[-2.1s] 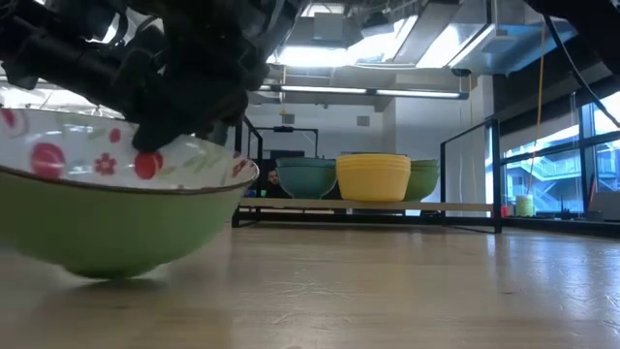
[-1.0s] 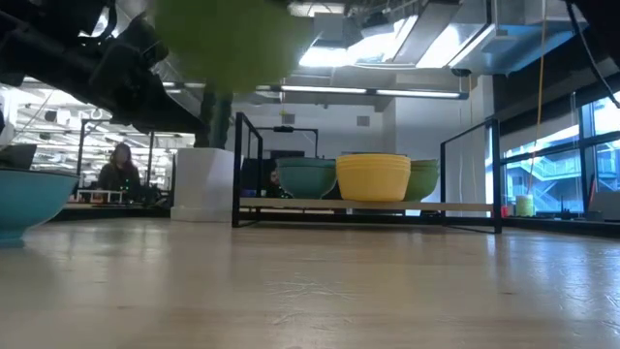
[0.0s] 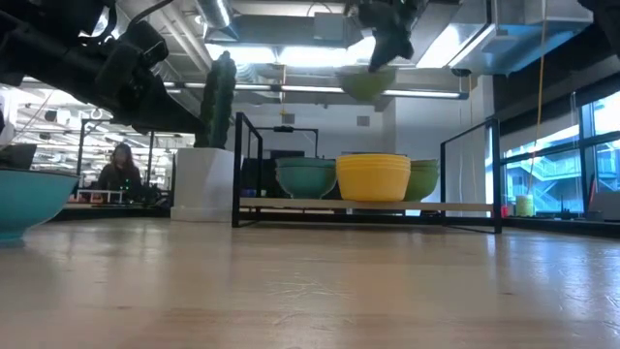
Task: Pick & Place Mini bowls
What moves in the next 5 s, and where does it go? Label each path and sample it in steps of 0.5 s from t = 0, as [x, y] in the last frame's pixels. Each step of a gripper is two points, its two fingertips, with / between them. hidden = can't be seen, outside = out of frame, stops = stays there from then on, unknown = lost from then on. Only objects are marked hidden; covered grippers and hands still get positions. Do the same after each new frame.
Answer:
green bowl with floral interior: [366, 83] [383, 129] [397, 149] [405, 160] [407, 165] stops
left gripper: [143, 134]/[204, 130] [140, 137]/[202, 130] [133, 138]/[200, 133] [132, 139]/[200, 134] [133, 138]/[200, 131] [134, 138]/[200, 130] [133, 137]/[200, 130] [130, 139]/[200, 134] [129, 138]/[202, 125] [128, 137]/[205, 116] [128, 136]/[207, 108]
right gripper: [371, 73]/[377, 71] [387, 119]/[392, 117] [402, 142]/[407, 140] [410, 153]/[415, 151] [410, 156]/[418, 154] [404, 141]/[412, 143] outside outside outside outside [421, 57]/[409, 11]

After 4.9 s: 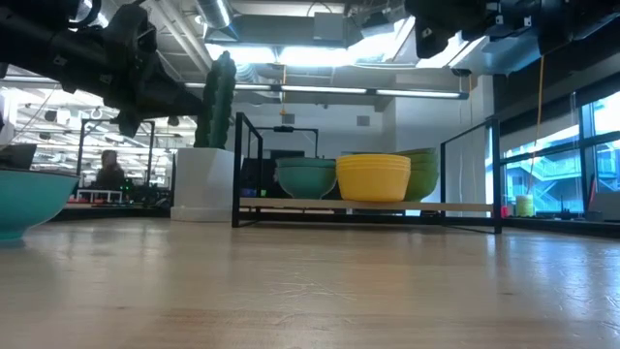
left gripper: [127, 137]/[207, 110] [131, 133]/[206, 101] [134, 127]/[201, 88] [165, 83]/[213, 35] [79, 70]/[119, 42] [109, 32]/[166, 25] [116, 56]/[149, 62] [73, 106]/[81, 107] [40, 133]/[51, 127] [29, 153]/[47, 144] [20, 174]/[45, 163]
right gripper: [421, 58]/[409, 12] [421, 55]/[408, 8] [420, 52]/[408, 5] [420, 52]/[398, 5] [415, 53]/[407, 15] [428, 75]/[417, 40] [426, 79]/[416, 42] [424, 68]/[417, 32] stops

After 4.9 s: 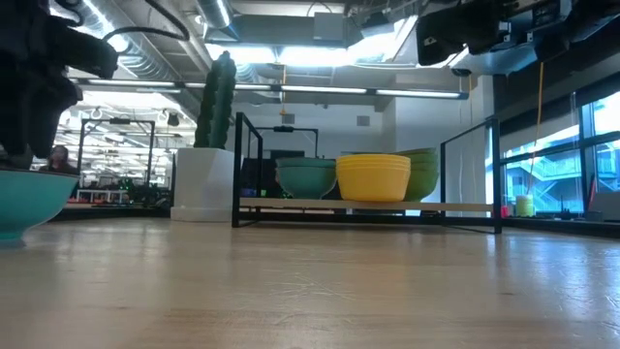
teal bowl with patterned interior: [6, 204] [6, 204] [13, 204] [85, 160] [200, 99] [297, 69] [317, 117] [311, 142] [307, 158] [307, 162] [306, 167]
left gripper: [19, 170]/[44, 158] [23, 193]/[48, 182] [30, 202]/[46, 196] [98, 152]/[106, 149] [203, 93]/[208, 90] [291, 68]/[295, 66] [313, 116]/[317, 114] [306, 141]/[310, 139] [303, 157]/[307, 155] stops
right gripper: [424, 66]/[418, 31] [425, 69]/[418, 34] [425, 71]/[418, 36] [421, 78]/[412, 42] [417, 83]/[408, 46] [416, 81]/[408, 44] [415, 81]/[408, 43] stops

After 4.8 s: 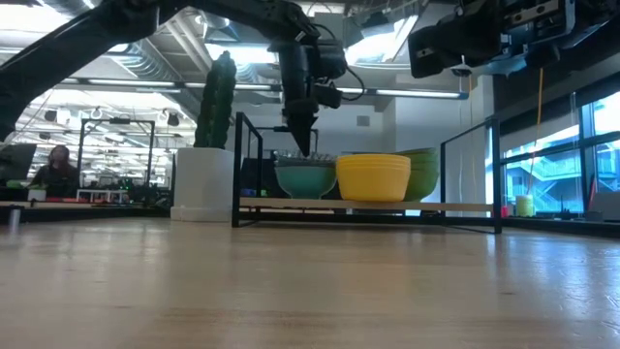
left gripper: [304, 158]/[308, 155] [312, 155]/[316, 153] [318, 154]/[323, 152] [318, 151]/[322, 149] outside outside [103, 95]/[148, 75] [52, 110]/[93, 96] [19, 100]/[73, 85] outside outside
right gripper: [416, 78]/[408, 39] [417, 78]/[409, 39] [418, 79]/[410, 40] [418, 79]/[410, 40] [419, 78]/[411, 38] [417, 66]/[411, 27] [412, 56]/[409, 17] [413, 69]/[407, 29] stops

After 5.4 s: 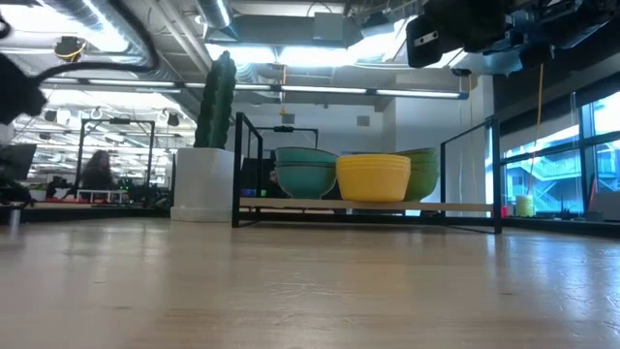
green bowl with floral interior: hidden [121, 202] [164, 202] [202, 199] [226, 207] stops
left gripper: outside [141, 191]/[161, 186] [187, 186]/[202, 181] [233, 175]/[253, 168] [244, 141]/[255, 134] [176, 54]/[205, 32] [139, 66]/[182, 34] [126, 91]/[181, 64] [123, 97]/[181, 76] [122, 105]/[180, 87] [121, 110]/[179, 94]
right gripper: [412, 67]/[407, 27] [412, 65]/[407, 26] [412, 68]/[407, 28] [414, 70]/[407, 31] [415, 68]/[408, 28] [415, 66]/[408, 25] [412, 67]/[406, 26] [390, 88]/[365, 51] [338, 125]/[325, 101] [283, 162]/[294, 153] [248, 187]/[273, 187]

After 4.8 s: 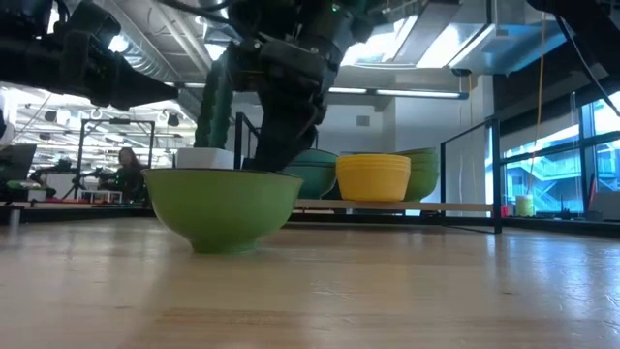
green bowl with floral interior: [222, 208] [222, 208] [231, 206] [269, 133] [337, 39] [382, 92] [396, 134] [402, 151] [404, 158] stops
left gripper: [121, 110]/[179, 94] [121, 110]/[179, 94] [121, 111]/[179, 95] [120, 115]/[178, 98] [120, 117]/[178, 100] [120, 117]/[178, 100] [119, 118]/[178, 102] [118, 119]/[177, 103] [118, 120]/[177, 103] [117, 121]/[177, 103] [116, 129]/[178, 115]
right gripper: [250, 184]/[275, 184] [253, 190]/[277, 191] [262, 193]/[280, 193] [284, 118]/[294, 118] [348, 25]/[356, 24] [390, 84]/[397, 83] [403, 126]/[409, 125] [409, 143]/[416, 142] [407, 144]/[415, 144] [399, 135]/[408, 139] [385, 99]/[424, 92]

